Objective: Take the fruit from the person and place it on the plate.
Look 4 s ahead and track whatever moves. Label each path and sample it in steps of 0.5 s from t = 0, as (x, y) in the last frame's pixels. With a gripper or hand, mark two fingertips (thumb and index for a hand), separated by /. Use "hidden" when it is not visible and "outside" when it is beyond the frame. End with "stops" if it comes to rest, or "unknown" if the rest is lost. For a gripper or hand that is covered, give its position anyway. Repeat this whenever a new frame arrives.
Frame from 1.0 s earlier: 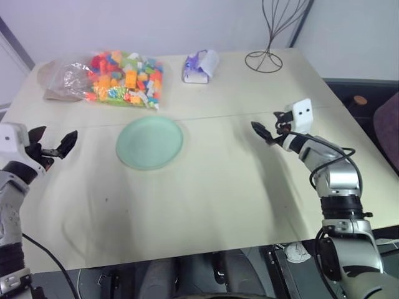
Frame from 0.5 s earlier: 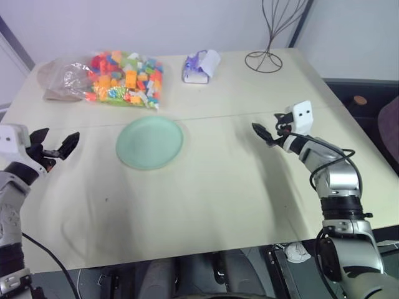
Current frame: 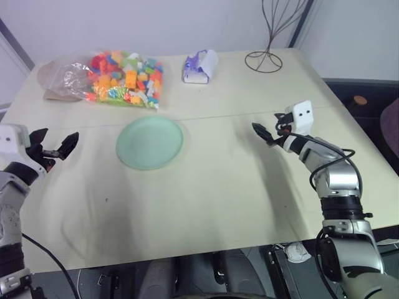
green and yellow mango: hidden hidden (249, 71) (136, 88) (129, 87) (132, 89) (140, 103) (147, 117) (153, 123)
left gripper: (48, 128)/(79, 132) (47, 128)/(78, 132) (47, 128)/(77, 131) (47, 125)/(78, 130) (63, 113)/(90, 122) (116, 104)/(135, 117) (130, 111)/(146, 125) (145, 118)/(158, 133) (153, 116)/(165, 135)
right gripper: (252, 123)/(274, 114) (252, 124)/(274, 114) (252, 124)/(274, 115) (249, 124)/(268, 115) (232, 126)/(241, 116) (226, 126)/(238, 115) (226, 128)/(239, 117) (226, 129)/(240, 120) (225, 132)/(241, 123)
person's hand: outside outside (256, 67)/(233, 65) (145, 88)/(121, 79) (137, 87)/(113, 79) (153, 88)/(132, 81) (224, 95)/(213, 92) (296, 102)/(293, 104) (373, 105)/(377, 112)

